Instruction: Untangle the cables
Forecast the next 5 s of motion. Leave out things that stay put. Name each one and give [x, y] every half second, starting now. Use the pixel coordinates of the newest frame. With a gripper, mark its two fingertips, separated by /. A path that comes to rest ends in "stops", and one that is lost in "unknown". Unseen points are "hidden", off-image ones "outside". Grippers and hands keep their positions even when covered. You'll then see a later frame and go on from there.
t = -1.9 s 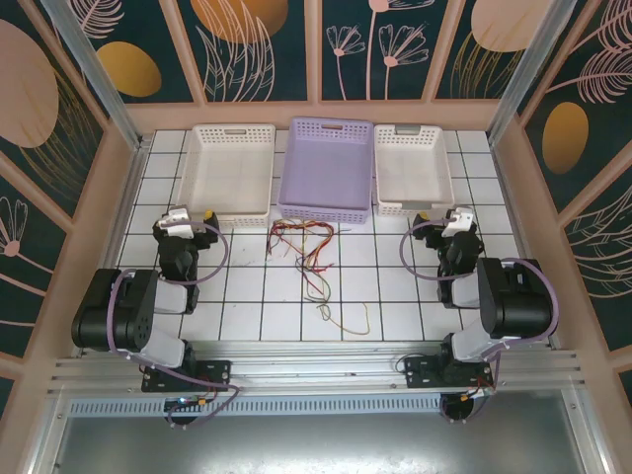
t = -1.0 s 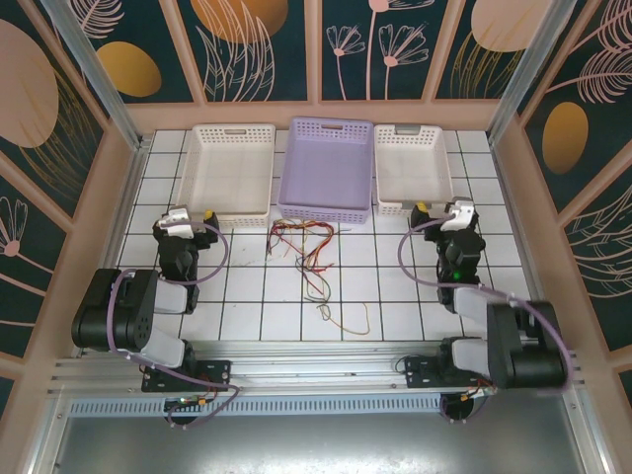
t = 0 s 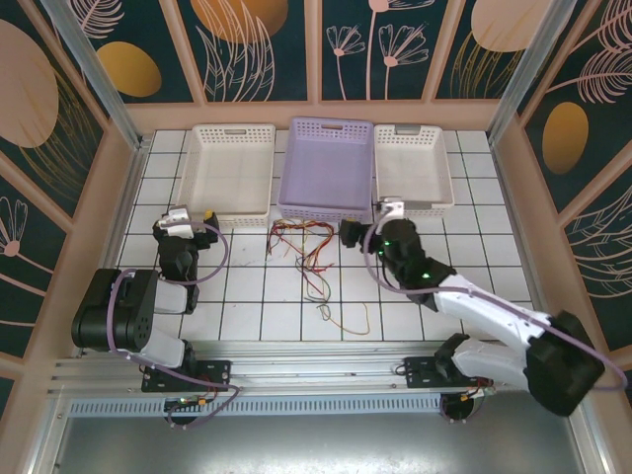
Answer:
tangled red, yellow and black cable bundle: [309, 259] [309, 259] [308, 259] [305, 259] [297, 259] [294, 264] [294, 259] [295, 254] [299, 246] [301, 241] [300, 239]
thin black cable: [304, 261] [304, 261] [304, 261] [303, 261] [302, 261] [301, 265] [301, 262] [302, 259] [304, 252] [306, 248] [301, 243]
robot's left gripper: [170, 216]/[206, 211] [170, 216]/[206, 211] [151, 196]/[188, 187] [145, 204]/[177, 188] [163, 223]/[193, 205] [171, 224]/[198, 207] [196, 232]/[217, 217] [230, 233]/[248, 225] [260, 243]/[274, 240] [283, 250]/[290, 250] [287, 248]/[287, 248]
robot's right gripper: [348, 219]/[382, 217] [306, 249]/[337, 238] [295, 262]/[324, 249] [297, 256]/[318, 247] [303, 252]/[307, 250] [304, 255]/[304, 255] [308, 247]/[309, 246] [308, 239]/[309, 238] [310, 233]/[311, 233] [313, 228]/[313, 227] [313, 228]/[314, 227]

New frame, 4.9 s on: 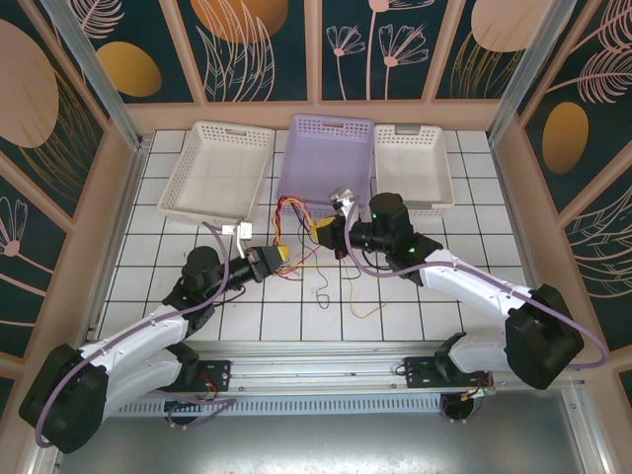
tangled red, yellow and black cable bundle: [301, 240] [296, 236] [314, 244] [330, 254] [332, 258] [332, 259] [332, 259] [334, 256] [336, 253] [338, 247] [337, 239]
thin black cable: [306, 247] [287, 233] [295, 236] [309, 243] [312, 244] [312, 245] [312, 245] [315, 245] [317, 244] [318, 243] [313, 238]
robot's left gripper: [287, 249]/[288, 249] [277, 245]/[277, 245] [297, 253]/[298, 253] [313, 267]/[314, 267] [312, 271]/[313, 272] [312, 272]/[313, 272] [313, 273]/[314, 274] [313, 272]/[314, 273] [306, 266]/[319, 274] [289, 261]/[308, 272] [276, 271]/[291, 280]
robot's right gripper: [313, 229]/[313, 228] [320, 220]/[330, 211] [323, 228]/[333, 222] [334, 228]/[344, 223] [339, 240]/[348, 236] [340, 243]/[346, 240] [341, 240]/[343, 239] [343, 240]/[343, 240] [353, 233]/[353, 233] [357, 224]/[357, 224] [363, 216]/[363, 216]

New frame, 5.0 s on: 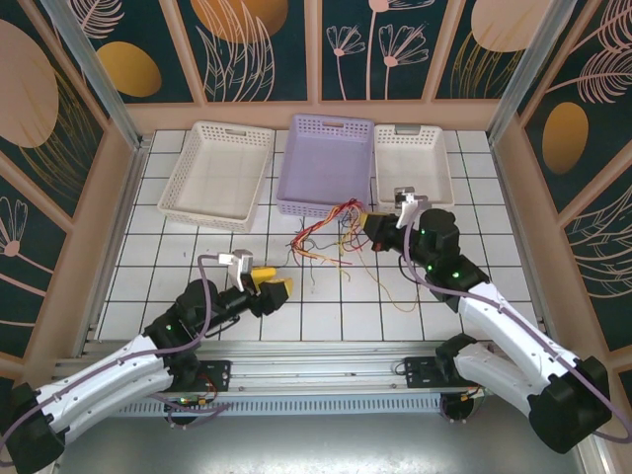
tangled red, yellow and black cable bundle: [337, 239] [333, 237] [329, 238] [327, 239] [326, 240] [338, 239] [349, 238] [351, 242] [354, 246] [359, 250] [366, 252]
thin black cable: [313, 238] [307, 237] [305, 239] [303, 241] [300, 241] [293, 238] [286, 234] [276, 228] [265, 222] [255, 217] [244, 212]
robot's left gripper: [276, 271]/[291, 280] [272, 274]/[290, 282] [270, 270]/[293, 280] [283, 267]/[302, 278] [291, 268]/[303, 274] [285, 264]/[285, 264] [245, 241]/[245, 241] [218, 228]/[218, 228] [199, 214]/[199, 214] [174, 204]/[174, 204] [143, 193]/[143, 193]
robot's right gripper: [363, 216]/[363, 216] [362, 213]/[362, 213] [358, 213]/[358, 213] [356, 214]/[356, 214] [354, 215]/[354, 215] [361, 212]/[361, 212] [383, 223]/[383, 223] [392, 239]/[392, 239] [404, 243]/[404, 243] [416, 247]/[416, 247] [428, 254]/[428, 254]

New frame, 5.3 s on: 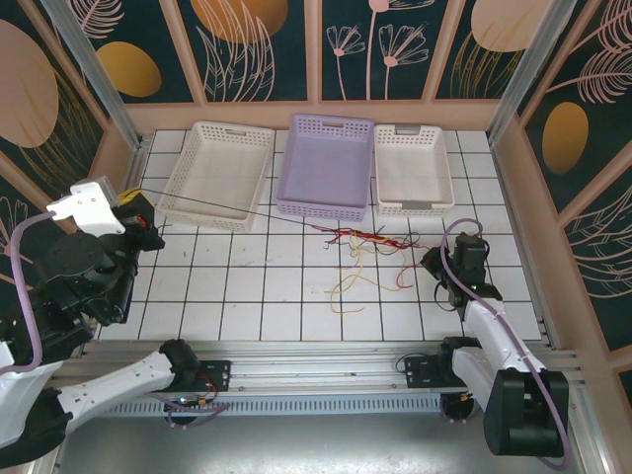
tangled red, yellow and black cable bundle: [370, 253] [365, 261] [360, 269] [360, 269] [360, 270] [360, 270] [360, 270] [360, 270] [357, 264] [358, 260] [361, 275]
thin black cable: [236, 209] [247, 230] [259, 251] [260, 249] [257, 248] [254, 249] [252, 250] [252, 250] [249, 236] [211, 216] [130, 203]
robot's left gripper: [135, 189]/[135, 189] [174, 191]/[174, 191] [212, 202]/[212, 202] [214, 201]/[214, 201] [207, 204]/[207, 204] [193, 210]/[193, 210] [192, 212]/[192, 212] [192, 212]/[192, 212] [179, 210]/[179, 210] [147, 187]/[147, 187] [61, 152]/[61, 152]
robot's right gripper: [431, 255]/[431, 255] [422, 256]/[429, 261] [383, 239]/[400, 245] [340, 262]/[359, 265] [348, 253]/[361, 258] [374, 264]/[391, 269] [387, 268]/[401, 278] [388, 258]/[397, 267] [394, 255]/[394, 255] [389, 245]/[389, 245] [399, 253]/[399, 253]

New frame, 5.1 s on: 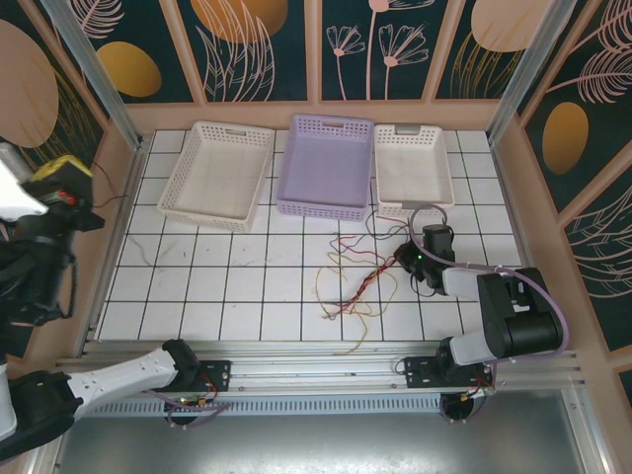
tangled red, yellow and black cable bundle: [361, 278] [361, 278] [360, 277] [358, 276] [357, 276] [355, 277] [351, 280] [348, 281] [346, 282] stops
thin black cable: [114, 200] [156, 186] [198, 172] [220, 154] [223, 135] [215, 124] [208, 127] [226, 132] [211, 152] [235, 174] [238, 176]
robot's left gripper: [75, 155]/[75, 155] [152, 131]/[152, 131] [152, 105]/[152, 105] [176, 83]/[176, 83] [170, 58]/[170, 58] [156, 34]/[156, 34] [139, 16]/[139, 16] [132, 3]/[132, 3] [159, 61]/[159, 61] [189, 117]/[189, 117] [207, 163]/[207, 163]
robot's right gripper: [399, 253]/[399, 253] [397, 253]/[397, 253] [394, 253]/[394, 254] [393, 253]/[393, 253] [389, 254]/[389, 254] [386, 255]/[386, 255] [376, 258]/[376, 258] [368, 259]/[368, 259] [363, 260]/[363, 260] stops

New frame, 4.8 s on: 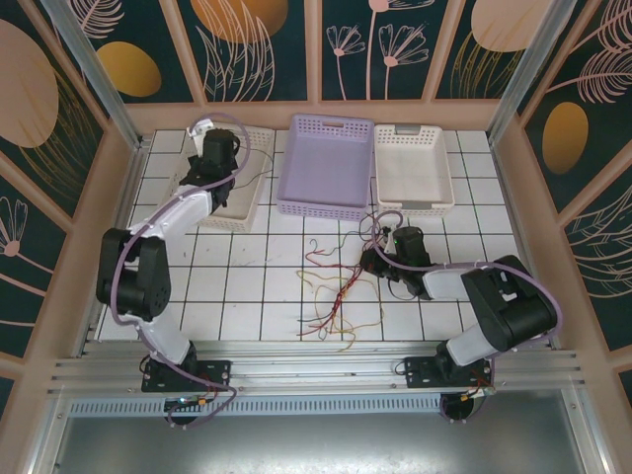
tangled red, yellow and black cable bundle: [344, 283] [343, 285] [341, 286] [336, 271] [328, 244] [321, 223] [318, 227] [315, 230] [314, 233] [321, 233] [332, 231]
thin black cable: [243, 174] [231, 179] stops
robot's left gripper: [206, 150]/[206, 150] [200, 172]/[201, 171] [188, 177]/[208, 166] [207, 169]/[237, 157] [266, 212]/[297, 209] [277, 235]/[301, 234] [272, 228]/[287, 219] [274, 222]/[282, 214] [279, 221]/[281, 219] [254, 221]/[254, 221] [215, 209]/[215, 209]
robot's right gripper: [361, 258]/[361, 258] [358, 258]/[358, 258] [356, 260]/[356, 260] [350, 236]/[350, 236] [343, 191]/[343, 191] [331, 194]/[331, 194] [325, 200]/[325, 200] [319, 203]/[319, 203] [317, 206]/[317, 206] [332, 214]/[332, 214] [376, 225]/[376, 225]

